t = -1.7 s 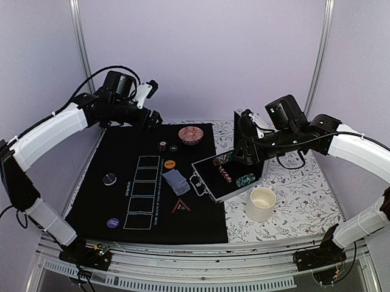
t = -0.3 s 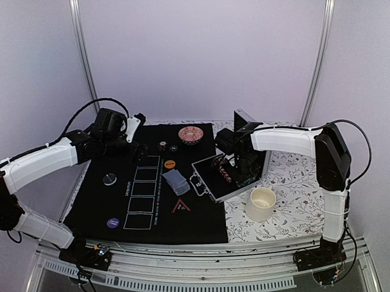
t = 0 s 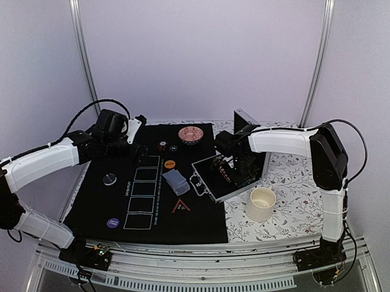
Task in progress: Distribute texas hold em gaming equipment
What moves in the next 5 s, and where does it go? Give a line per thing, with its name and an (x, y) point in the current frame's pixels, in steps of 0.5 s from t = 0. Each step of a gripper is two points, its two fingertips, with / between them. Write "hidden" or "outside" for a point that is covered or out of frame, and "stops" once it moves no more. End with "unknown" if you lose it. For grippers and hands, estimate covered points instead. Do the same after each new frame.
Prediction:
stack of green poker chips: (242, 181) (242, 181) (242, 181) (242, 181) (242, 181) (242, 181) (237, 175) (220, 168) (214, 174) stops
left gripper: (140, 163)/(147, 152) (140, 164)/(148, 153) (141, 165)/(149, 154) (141, 165)/(149, 154) (141, 166)/(150, 155) (142, 167)/(151, 155) (146, 169)/(155, 158) (176, 186)/(180, 175) (205, 192)/(206, 178) (215, 186)/(214, 173) (217, 182)/(215, 171)
right gripper: (243, 185)/(239, 178) (243, 185)/(239, 178) (243, 186)/(239, 178) (242, 186)/(238, 179) (241, 187)/(237, 179) (242, 186)/(237, 179) (237, 180)/(233, 172) (220, 173)/(217, 163) (215, 179)/(211, 169) stops

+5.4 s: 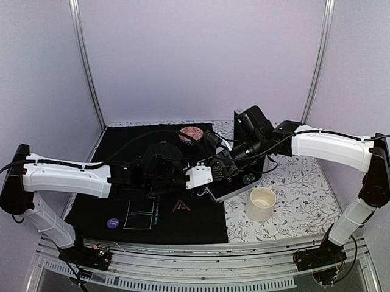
stack of green poker chips: (215, 174) (208, 180) (195, 184) hidden hidden hidden hidden hidden hidden hidden (111, 196)
left gripper: (218, 180)/(216, 170) (210, 186)/(208, 176) (197, 189)/(196, 179) (153, 193)/(157, 188) (114, 200)/(124, 198) (107, 201)/(117, 200) (103, 202)/(114, 201) (101, 203)/(113, 201) (101, 203)/(113, 201) (98, 200)/(117, 197) (96, 195)/(119, 190)
right gripper: (215, 179)/(211, 169) (212, 179)/(206, 166) (206, 175)/(201, 162) (212, 176)/(207, 168) (219, 179)/(213, 175) (219, 182)/(214, 177) (219, 182)/(214, 177) (220, 181)/(214, 176) (220, 179)/(215, 174) (221, 177)/(216, 171) (221, 176)/(217, 170)

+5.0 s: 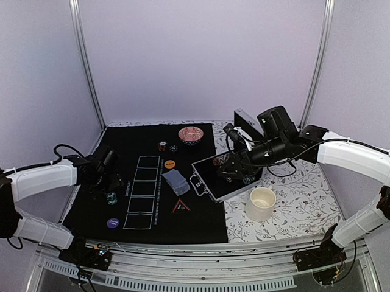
left gripper: (96, 195)/(119, 190) (112, 170)/(127, 160) (133, 150)/(137, 140) (149, 157)/(151, 148) (163, 171)/(165, 164) (167, 175)/(170, 168) (167, 175)/(170, 168) (168, 177)/(171, 170) (168, 178)/(171, 172) (168, 178)/(171, 172) (166, 176)/(170, 167)
right gripper: (221, 176)/(217, 170) (206, 176)/(198, 169) (183, 179)/(172, 169) (179, 185)/(168, 175) (180, 192)/(169, 181) (180, 192)/(169, 181) (179, 191)/(168, 181) (179, 194)/(168, 183) stops

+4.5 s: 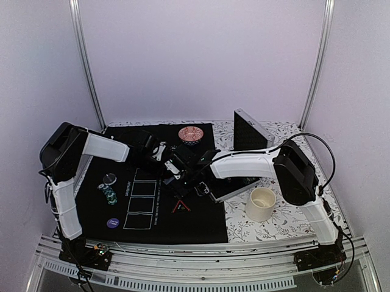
deck of blue-backed playing cards: (175, 184) (176, 184) (176, 184) (177, 184) (180, 181) (183, 178) (180, 181) (178, 180) (178, 180) (178, 180) (182, 180)
left gripper: (168, 178)/(171, 172) (166, 176)/(170, 167) (164, 173)/(168, 163) (162, 171)/(165, 160) (161, 173)/(163, 163) (163, 178)/(164, 168) (171, 175)/(172, 166) (167, 176)/(167, 166) (172, 177)/(173, 165) (175, 180)/(176, 168) (177, 179)/(177, 171)
right gripper: (179, 197)/(169, 186) (180, 197)/(170, 186) (179, 195)/(171, 184) (181, 194)/(173, 184) (184, 190)/(180, 181) (187, 185)/(186, 176) (184, 187)/(182, 179) (182, 186)/(180, 178) (181, 186)/(180, 178) (181, 186)/(180, 178) (183, 188)/(188, 178)

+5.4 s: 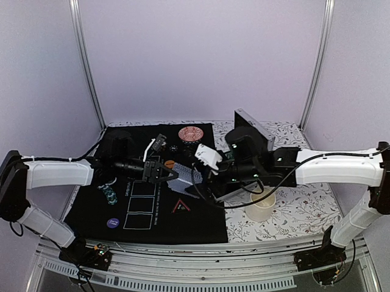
deck of blue-backed playing cards: (185, 180) (186, 185) (188, 186) (193, 196) (198, 206) (200, 209) (200, 211) (199, 210) (197, 198) (193, 185) (194, 183)
left gripper: (178, 178)/(179, 175) (177, 182)/(178, 179) (179, 183)/(179, 180) (167, 179)/(168, 172) (155, 175)/(158, 165) (156, 175)/(158, 166) (157, 175)/(159, 168) (157, 176)/(160, 169) (164, 184)/(165, 173) (181, 196)/(178, 177) (188, 188)/(186, 178)
right gripper: (185, 190)/(194, 178) (197, 187)/(200, 166) (188, 190)/(193, 184) (194, 201)/(195, 194) (199, 211)/(198, 203) (201, 214)/(199, 206) (202, 216)/(200, 209) (201, 215)/(199, 208) (199, 204)/(199, 197) (193, 192)/(197, 186) (194, 195)/(199, 178)

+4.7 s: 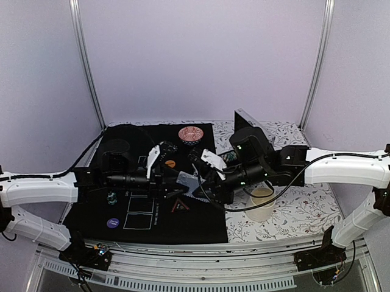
deck of blue-backed playing cards: (193, 186) (196, 181) (191, 177) (190, 175) stops
left gripper: (188, 190)/(183, 175) (188, 186)/(189, 182) (186, 182)/(186, 178) (184, 180)/(184, 176) (182, 178)/(182, 174) (186, 176)/(188, 170) (186, 175)/(190, 168) (182, 174)/(186, 169) (180, 171)/(183, 167) (175, 168)/(177, 165) (174, 169)/(176, 165)
right gripper: (192, 194)/(196, 187) (196, 196)/(201, 170) (198, 182)/(199, 173) (189, 182)/(191, 174) (181, 182)/(183, 175) (180, 181)/(182, 174) stops

